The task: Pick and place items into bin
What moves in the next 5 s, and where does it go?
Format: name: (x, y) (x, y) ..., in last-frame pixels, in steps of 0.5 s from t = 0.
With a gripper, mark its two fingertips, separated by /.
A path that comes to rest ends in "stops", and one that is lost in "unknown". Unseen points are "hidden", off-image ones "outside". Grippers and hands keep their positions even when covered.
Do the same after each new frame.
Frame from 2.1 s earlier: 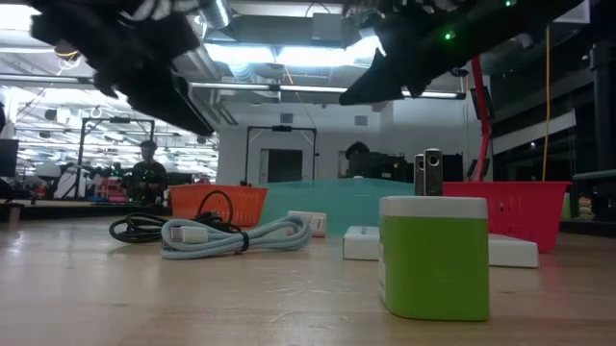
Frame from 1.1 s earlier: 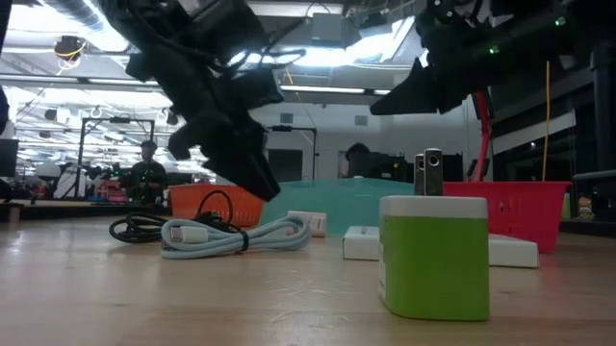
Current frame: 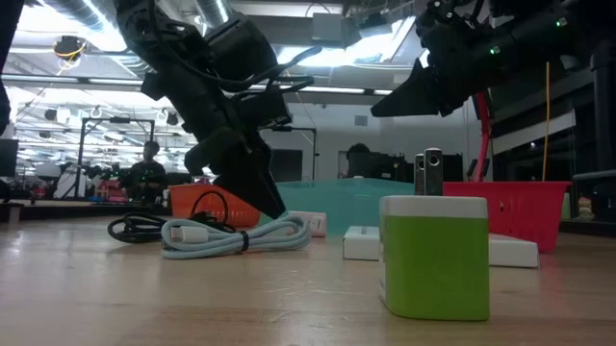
pink wall charger: (307, 224) (307, 224) (307, 224) (307, 224) (306, 222) (304, 164) (303, 102) (309, 77) (313, 64) (315, 61) (317, 57)
robot's left gripper: (281, 211)/(276, 215) (280, 225)/(276, 230) (282, 224)/(277, 228) (281, 226)/(279, 228) (279, 227)/(277, 228) (276, 187)/(275, 187) (280, 110)/(279, 109) (290, 90)/(289, 89) (294, 81)/(292, 80) (294, 80)/(293, 79) (297, 75)/(296, 73)
robot's right gripper: (373, 112)/(373, 112) (374, 116)/(374, 116) (375, 118)/(375, 118) (375, 118)/(375, 118) (376, 120)/(376, 120) (377, 122)/(377, 122) (368, 101)/(368, 102) (358, 72)/(360, 83) (341, 59)/(344, 75) (317, 50)/(322, 62) (315, 40)/(322, 56)

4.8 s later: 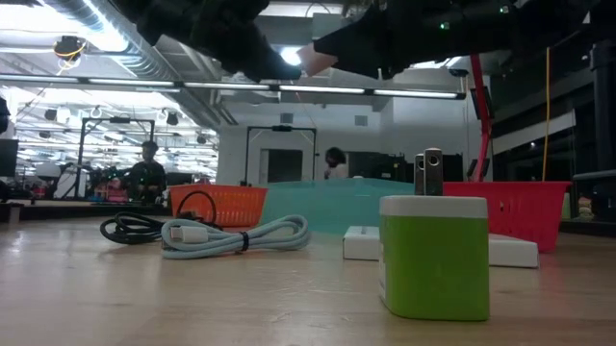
pink wall charger: (317, 59) (318, 55) (317, 53) (318, 57) (320, 64) (332, 76) (390, 96) (442, 116) (469, 137) (474, 160) (479, 183)
robot's left gripper: (297, 75)/(296, 74) (299, 72)/(298, 70) (299, 71)/(298, 70) (293, 70)/(288, 66) (255, 76)/(250, 72) (216, 68)/(213, 66) (204, 63)/(204, 63) stops
robot's right gripper: (316, 45)/(322, 60) (315, 42)/(321, 58) (316, 45)/(319, 54) (316, 48)/(319, 57) (317, 58)/(320, 66) (329, 68)/(333, 75) (381, 79)/(387, 86) (445, 115)/(452, 121) (468, 136)/(476, 139) (475, 169)/(484, 168) (466, 184)/(481, 179)

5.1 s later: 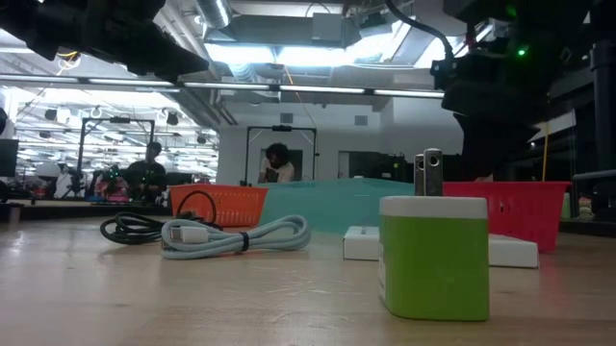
coiled black cable: (161, 225) (161, 225) (161, 225) (161, 225) (161, 225) (161, 225) (161, 225) (161, 225) (162, 224) (159, 216) (162, 175)
robot's left gripper: (206, 66)/(206, 66) (206, 66)/(206, 66) (205, 70)/(205, 70) (190, 76)/(190, 76) (172, 74)/(168, 71) (182, 134)/(177, 126) (169, 163)/(169, 156) (159, 208)/(164, 205) (153, 241)/(158, 241) (148, 237)/(148, 238) (158, 168)/(157, 167)
robot's right gripper: (466, 184)/(481, 178) (458, 176)/(471, 171) (407, 132)/(408, 133) (369, 84)/(369, 84) (345, 99)/(345, 99) (335, 116)/(335, 116) (335, 117)/(335, 117) (340, 127)/(340, 127) (341, 128)/(341, 128) stops

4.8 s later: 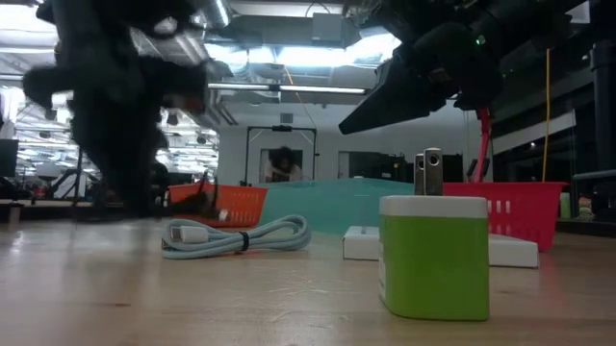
coiled black cable: (151, 205) (177, 131) (198, 102) (226, 101) (263, 104) (298, 130) hidden hidden hidden hidden hidden
robot's left gripper: (144, 212)/(143, 212) (176, 108)/(175, 107) (189, 115)/(187, 114) (224, 108)/(223, 107) (263, 115)/(263, 115) (299, 141)/(298, 141) (296, 176)/(295, 177) (305, 160)/(304, 162) (284, 116)/(283, 116) (263, 103)/(263, 103) (253, 98)/(253, 98)
robot's right gripper: (342, 129)/(342, 129) (345, 130)/(345, 130) (334, 112)/(334, 112) (319, 102)/(319, 102) (327, 110)/(327, 110) (338, 125)/(338, 125) (343, 135)/(343, 135) (348, 142)/(348, 142) (346, 146)/(346, 146) (350, 146)/(350, 146) (359, 139)/(359, 139)

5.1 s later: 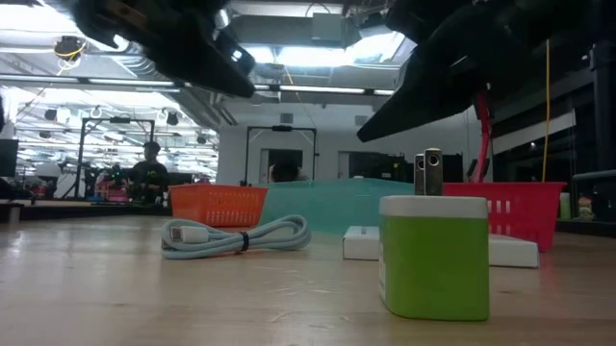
green and white wall charger: (434, 253) (434, 253) (434, 253) (434, 253) (434, 253) (434, 253) (434, 253) (434, 253) (433, 253) (421, 250) (384, 244)
robot's left gripper: (249, 92)/(249, 92) (217, 55)/(216, 55) (215, 89)/(214, 89) (215, 89)/(214, 89) (215, 90)/(215, 90) (214, 92)/(213, 92) (228, 97)/(228, 97) stops
robot's right gripper: (361, 137)/(361, 137) (377, 95)/(377, 95) (415, 45)/(415, 45) (446, 42)/(446, 42) outside (506, 7)/(505, 8) outside (578, 35)/(561, 42) (539, 64)/(469, 95) (462, 229)/(420, 208) (388, 223)/(368, 215)

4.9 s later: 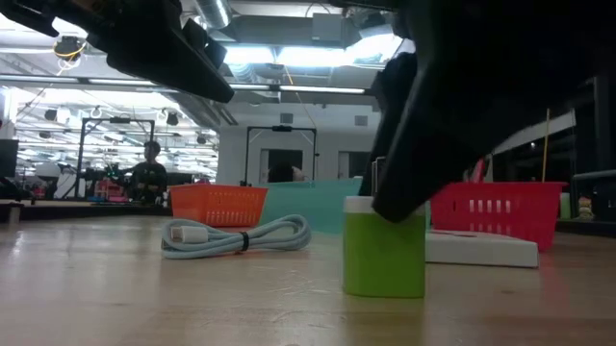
green and white wall charger: (384, 244) (382, 243) (382, 182) (383, 108) (382, 80) (401, 74) (422, 83) (444, 105) (465, 127) (475, 152) (479, 175)
robot's left gripper: (228, 97)/(228, 97) (228, 97)/(228, 97) (229, 97)/(228, 97) (229, 97)/(229, 97) (226, 99)/(225, 99) (216, 107)/(215, 107) (259, 92)/(258, 92) (278, 92)/(277, 92) (296, 96)/(296, 96) (294, 103)/(294, 103) (294, 103)/(294, 103)
robot's right gripper: (396, 217)/(374, 210) (380, 273)/(359, 253) (389, 269)/(375, 257) (400, 171)/(381, 173) (374, 81)/(363, 90) (396, 53)/(388, 67) (417, 73)/(407, 84) (438, 96)/(430, 104) (458, 140)/(456, 143) (469, 160)/(469, 162) (475, 188)/(474, 187)

